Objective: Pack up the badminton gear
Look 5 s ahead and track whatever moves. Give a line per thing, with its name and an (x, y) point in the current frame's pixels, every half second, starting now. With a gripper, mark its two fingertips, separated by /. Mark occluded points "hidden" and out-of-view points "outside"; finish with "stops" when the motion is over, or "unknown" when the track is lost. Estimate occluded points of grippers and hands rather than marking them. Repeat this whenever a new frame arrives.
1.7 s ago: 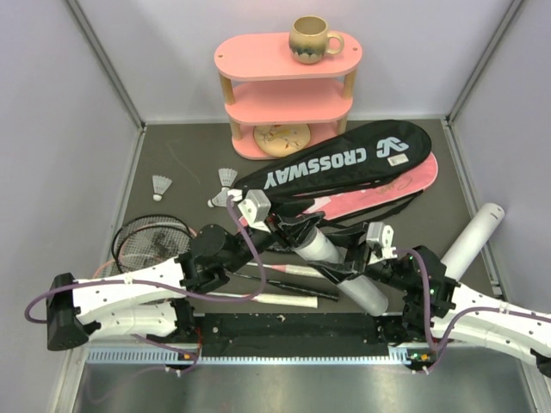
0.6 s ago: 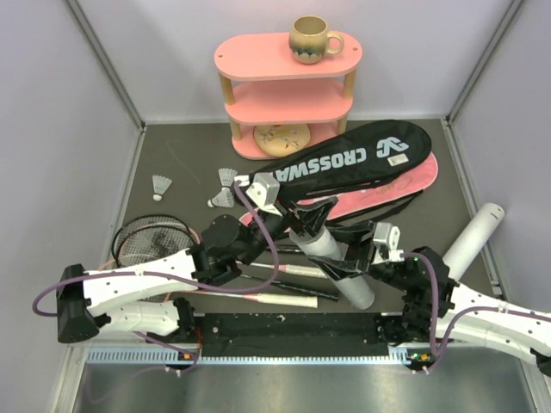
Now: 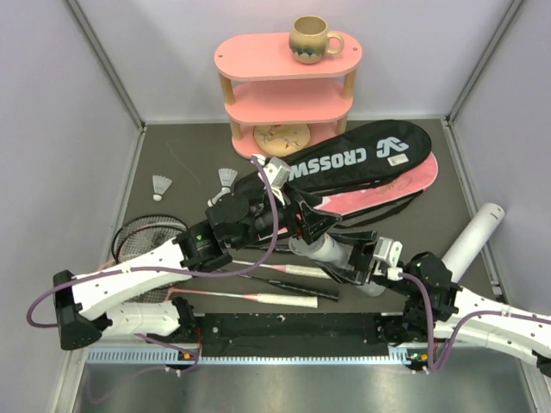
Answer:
clear round tube lid: (303, 239) (307, 235) (311, 231) (306, 233) (297, 227) (294, 227) (294, 229) (252, 209) (224, 208) (225, 213) (228, 217)
robot's left gripper: (324, 202)/(341, 218) (264, 207)/(279, 221) (295, 234)/(297, 252) (308, 245)/(308, 254) (297, 247)/(297, 247) (300, 239)/(300, 239) (307, 243)/(307, 243) (257, 208)/(257, 208) (235, 217)/(235, 217) (235, 221)/(235, 221) (239, 222)/(239, 222)
robot's right gripper: (312, 253)/(322, 230) (318, 235)/(331, 216) (314, 248)/(325, 227) (312, 252)/(321, 231) (311, 251)/(320, 230) (307, 255)/(316, 233) (305, 252)/(314, 231) (299, 242)/(310, 224) (291, 250)/(297, 233) (294, 260)/(307, 233) (318, 269)/(331, 243)

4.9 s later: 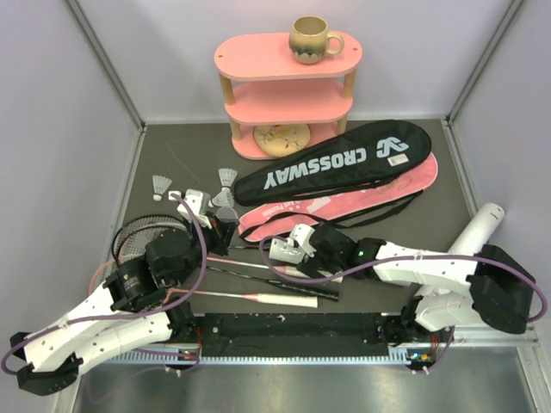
white shuttlecock tube: (336, 261) (326, 254) (316, 248) (315, 246) (317, 245) (316, 247) (314, 251) (313, 259) (314, 266) (321, 267) (327, 262)
clear round tube lid: (226, 217) (238, 218) (250, 220) (256, 227) (262, 234) (265, 239) (267, 245) (271, 259) (276, 273) (284, 281) (284, 260)
robot's left gripper: (239, 221)/(239, 221) (243, 224)/(243, 224) (259, 229)/(259, 229) (267, 236)/(267, 236) (274, 248)/(274, 248) (274, 253)/(274, 253) (279, 256)/(279, 256) (279, 263)/(279, 263) (288, 288)/(287, 291) (292, 304)/(287, 309) (300, 283)/(299, 289)
robot's right gripper: (316, 270)/(330, 243) (321, 261)/(328, 245) (309, 254)/(317, 236) (304, 250)/(313, 231) (307, 253)/(316, 233) (307, 254)/(316, 234) (307, 259)/(315, 238) (306, 262)/(314, 241) (307, 276)/(311, 253) (310, 278)/(313, 256) (310, 266)/(317, 245)

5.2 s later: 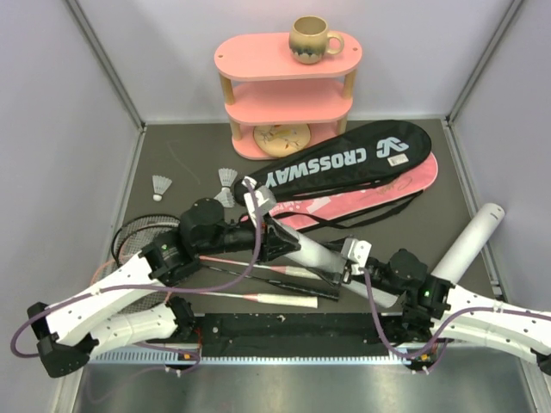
white shuttlecock tube: (336, 263) (337, 269) (328, 256) (308, 245) (294, 245) (266, 242) (242, 241) (223, 243) (203, 245) (197, 246) (199, 248)
clear round tube lid: (277, 229) (282, 233) (271, 209) hidden hidden hidden hidden hidden hidden hidden hidden
robot's left gripper: (299, 241)/(301, 245) (296, 223)/(297, 224) (259, 206)/(283, 211) (242, 223)/(265, 219) (264, 216)/(281, 211) (255, 214)/(269, 213) (196, 198)/(217, 200) (187, 211)/(208, 216) (184, 215)/(204, 222) (186, 217)/(206, 224) (188, 218)/(208, 226)
robot's right gripper: (307, 264)/(315, 244) (309, 262)/(318, 243) (298, 247)/(310, 232) (289, 230)/(302, 221) (274, 231)/(285, 222) (270, 235)/(292, 220) (299, 218)/(319, 203) (293, 225)/(300, 210) (293, 216)/(300, 200) (290, 212)/(296, 196) (286, 207)/(291, 193)

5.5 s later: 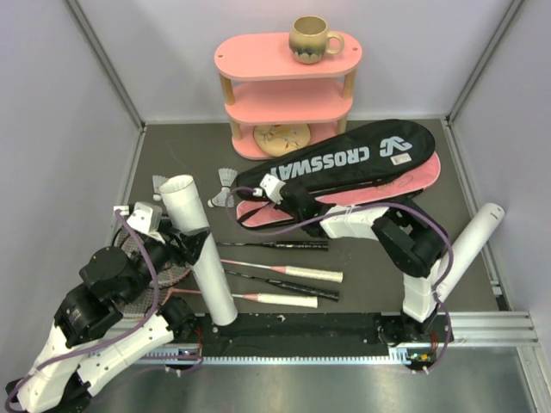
white shuttlecock tube: (201, 250) (220, 250) (240, 253) (244, 258) (245, 260) (246, 255) (246, 247) (246, 248) (248, 252) stops
clear round tube lid: hidden hidden (321, 218) (314, 224) (310, 228) (308, 229) (310, 221) (309, 206) (303, 215) (300, 220) (296, 222)
black badminton racket: (226, 263) (226, 263) (226, 263) (226, 263) (226, 263) (226, 263) (227, 261) (228, 254) stops
pink badminton racket: (203, 290) (203, 290) (203, 290) (203, 290) (203, 290) (203, 289) (204, 285) (205, 278) stops
robot's left gripper: (190, 219)/(209, 227) (199, 217)/(218, 225) (240, 219)/(256, 230) (247, 225)/(262, 236) (247, 226)/(262, 237) (247, 223)/(262, 235) (252, 217)/(265, 234) (258, 219)/(269, 238) (265, 230)/(273, 251) (267, 233)/(274, 255) (267, 234)/(274, 256)
robot's right gripper: (294, 197)/(295, 195) (311, 189)/(312, 189) (331, 209)/(333, 209) (326, 217)/(335, 216) (319, 221)/(325, 220) (316, 224)/(316, 224) (326, 204)/(326, 204) (320, 190)/(320, 190) (310, 208)/(310, 208) (306, 211)/(306, 211) (299, 216)/(299, 216)

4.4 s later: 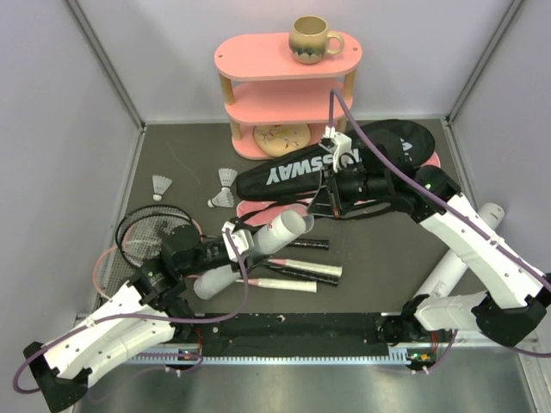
clear round tube lid: (300, 219) (296, 222) (298, 223) (298, 224) (297, 224) (297, 225) (296, 226) (296, 226) (295, 224) (291, 218) (287, 210)
robot's right gripper: (307, 210)/(308, 209) (300, 215)/(300, 215) (301, 214)/(301, 214) (305, 211)/(305, 211) (304, 213)/(304, 213) (303, 218)/(303, 217) (299, 220)/(304, 214) (298, 217)/(306, 207) (291, 224)/(298, 215) (287, 221)/(287, 220) (279, 201)/(280, 201)

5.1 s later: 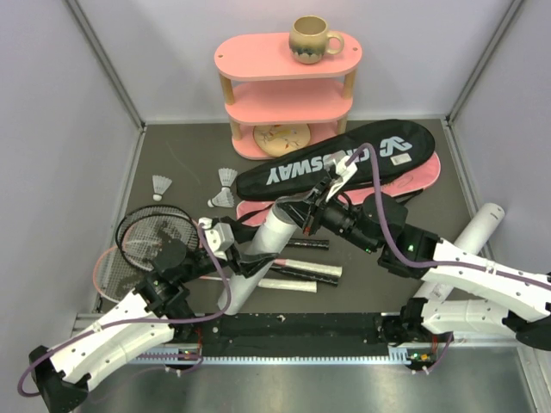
white shuttlecock tube: (259, 256) (260, 252) (260, 250) (258, 250) (261, 252) (261, 256) (260, 261) (255, 266) (251, 272) (250, 272) (256, 259)
clear round tube lid: (287, 209) (281, 208) (277, 209) (273, 214) (274, 233) (276, 243) (283, 252) (292, 258) (300, 264) (305, 258) (297, 243)
black badminton racket: (228, 252) (228, 252) (228, 252) (229, 248) (230, 241) stops
pink badminton racket: (232, 250) (232, 250) (232, 250) (232, 246) (232, 239) stops
robot's left gripper: (271, 232)/(279, 252) (270, 230)/(278, 250) (270, 229)/(278, 250) (267, 230)/(275, 252) (269, 237)/(275, 261) (269, 244)/(274, 269) (270, 247)/(274, 271) (270, 245)/(274, 269) (274, 258)/(277, 282) (274, 259)/(280, 279) (275, 237)/(283, 260)
robot's right gripper: (277, 201)/(278, 200) (270, 201)/(270, 200) (264, 208)/(264, 208) (256, 217)/(256, 217) (257, 238)/(257, 238) (261, 257)/(261, 257) (266, 262)/(266, 262) (268, 259)/(268, 259) (291, 280)/(291, 280) (305, 265)/(305, 265) (310, 222)/(323, 217)

